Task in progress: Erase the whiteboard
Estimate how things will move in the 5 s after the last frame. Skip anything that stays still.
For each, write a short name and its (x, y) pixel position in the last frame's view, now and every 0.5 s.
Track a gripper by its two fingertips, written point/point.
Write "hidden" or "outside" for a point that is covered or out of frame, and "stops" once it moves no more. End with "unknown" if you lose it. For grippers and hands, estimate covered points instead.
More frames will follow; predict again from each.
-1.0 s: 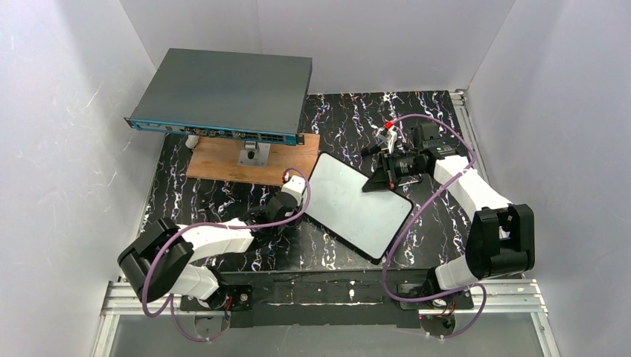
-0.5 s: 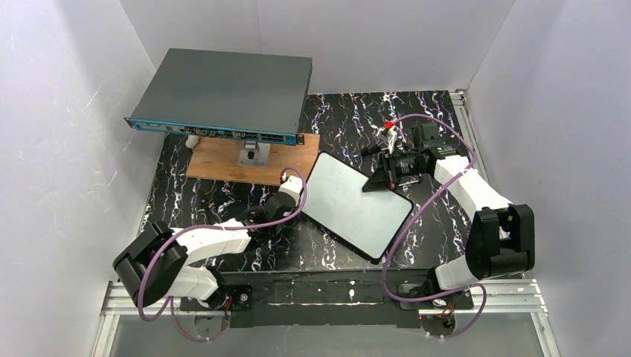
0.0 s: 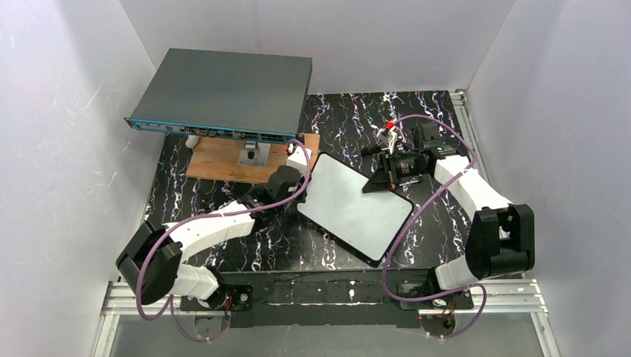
whiteboard with black rim: (354, 208) (355, 207) (355, 204) (355, 201) (352, 210) (353, 212) (353, 211) (349, 215) (367, 196) (392, 169) (416, 143)
yellow and black eraser: hidden hidden hidden hidden hidden (297, 211) (296, 211) (295, 188) (290, 190) (284, 204) (278, 216)
left gripper: (305, 181)/(304, 195) (294, 201)/(293, 214) (295, 200)/(294, 214) (309, 187)/(307, 201) (314, 186)/(311, 201) (300, 202)/(297, 219) (297, 205)/(294, 222) (297, 182)/(294, 199) (292, 184)/(290, 202) (285, 198)/(284, 216) (279, 210)/(279, 229)
right gripper: (362, 191)/(367, 194) (363, 190)/(368, 193) (362, 187)/(367, 191) (361, 186)/(366, 189) (358, 194)/(363, 197) (359, 195)/(364, 198) (360, 194)/(365, 197) (358, 198)/(363, 201) (375, 180)/(380, 183) (400, 154)/(404, 158) (423, 130)/(427, 134)

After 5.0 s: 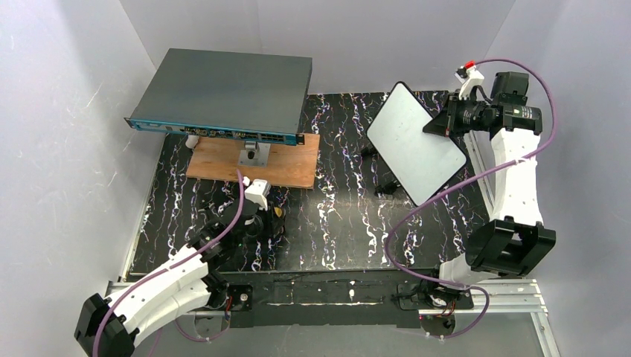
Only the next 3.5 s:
whiteboard with black rim: (416, 143) (409, 147) (402, 146) stops
yellow and black eraser: (278, 216) (280, 217) (282, 218) (283, 221) (284, 222) (286, 228) (290, 236) (290, 236)
left gripper: (279, 210)/(279, 229) (281, 211)/(281, 230) (283, 211)/(283, 230) (284, 214)/(284, 232) (284, 215)/(284, 234) (286, 214)/(282, 233) (289, 212)/(280, 231) (237, 187)/(245, 213)
right gripper: (423, 130)/(427, 134) (415, 133)/(420, 137) (411, 136)/(416, 139) (408, 141)/(417, 143) (412, 138)/(423, 144) (414, 145)/(427, 156) (414, 160)/(431, 175) (416, 167)/(435, 186)

